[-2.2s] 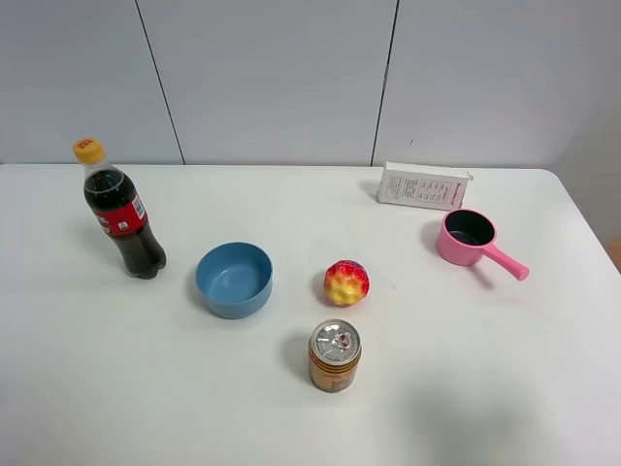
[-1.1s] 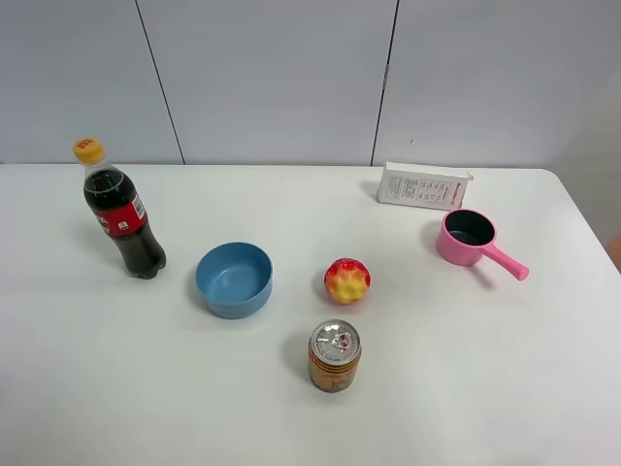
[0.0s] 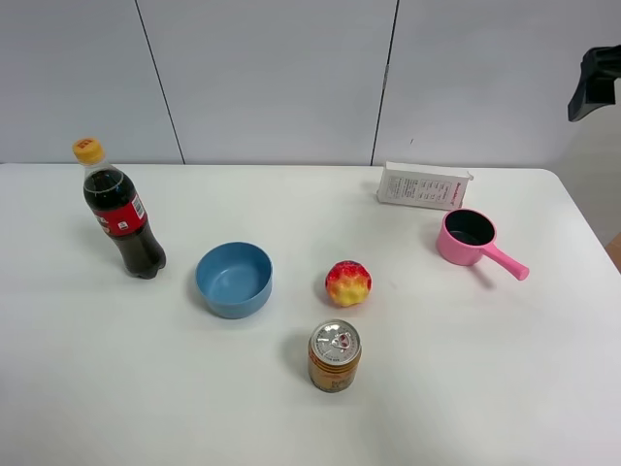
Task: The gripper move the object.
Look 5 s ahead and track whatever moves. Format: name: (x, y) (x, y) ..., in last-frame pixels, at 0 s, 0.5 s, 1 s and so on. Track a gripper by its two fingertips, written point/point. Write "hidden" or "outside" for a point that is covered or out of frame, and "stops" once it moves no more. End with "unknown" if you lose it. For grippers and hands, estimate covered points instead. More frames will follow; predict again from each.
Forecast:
white cardboard box with printed text: (423, 185) (423, 185) (423, 185) (423, 185) (423, 185) (423, 185) (423, 185) (428, 182) (425, 160) (400, 127) (399, 160)
black robot gripper: (572, 120)/(570, 108) (564, 120)/(563, 109) (537, 134)/(535, 122) (505, 150)/(502, 138) (474, 164)/(471, 151) (436, 185)/(440, 163) (422, 195)/(429, 172) (426, 195)/(435, 175) (423, 170)/(434, 150) (397, 136)/(407, 116) (389, 169)/(403, 147)

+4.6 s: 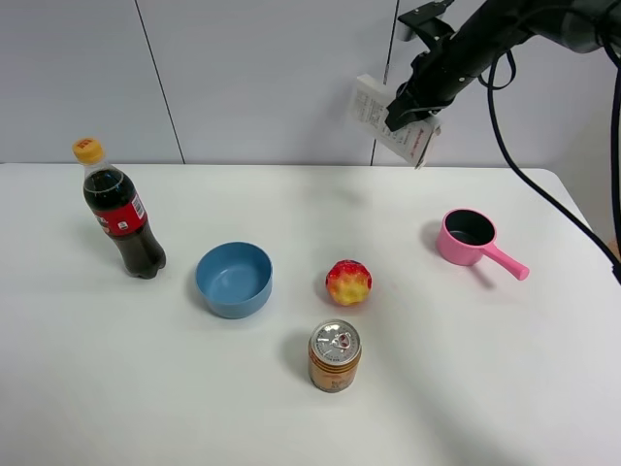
white cardboard box with printed text: (394, 120) (400, 170) (405, 219) (444, 250) (491, 261) (486, 270) (477, 277) (474, 286) stops
black robot gripper: (390, 129)/(400, 109) (389, 180)/(403, 157) (387, 230)/(407, 205) (426, 264)/(446, 236) (479, 277)/(496, 247) (473, 286)/(490, 257) (460, 287)/(475, 258) (457, 254)/(464, 230) outside outside outside

